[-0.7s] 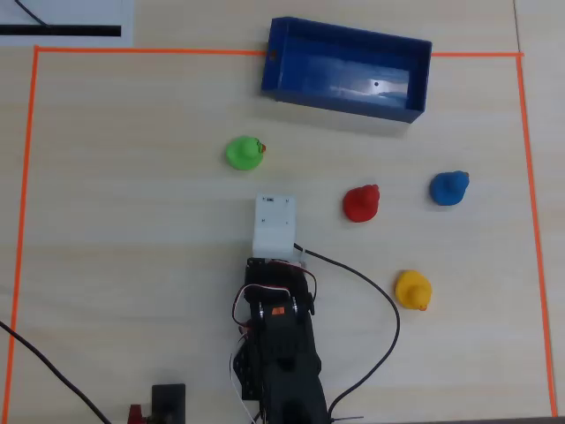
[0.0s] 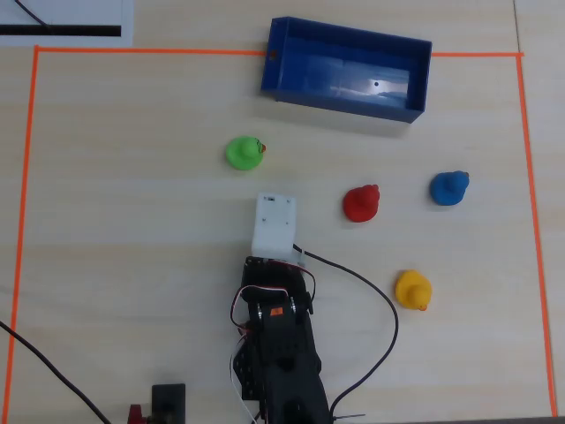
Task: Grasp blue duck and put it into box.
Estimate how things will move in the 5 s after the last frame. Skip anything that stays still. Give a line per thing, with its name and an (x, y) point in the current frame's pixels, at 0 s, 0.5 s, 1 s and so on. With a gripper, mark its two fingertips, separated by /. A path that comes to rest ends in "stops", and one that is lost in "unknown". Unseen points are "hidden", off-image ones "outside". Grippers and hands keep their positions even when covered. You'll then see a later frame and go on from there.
blue rubber duck: (449, 188) (449, 188) hidden hidden hidden (449, 188) hidden hidden hidden hidden (374, 78)
black robot gripper: (270, 238)/(275, 239) (324, 169)/(331, 171) (427, 94)/(456, 118) (440, 134)/(473, 162) (432, 163)/(463, 189) (436, 170)/(464, 193) (438, 144)/(458, 163) (345, 34)/(370, 56) (329, 40)/(364, 64) (298, 116)/(323, 130) (269, 208)/(276, 210)

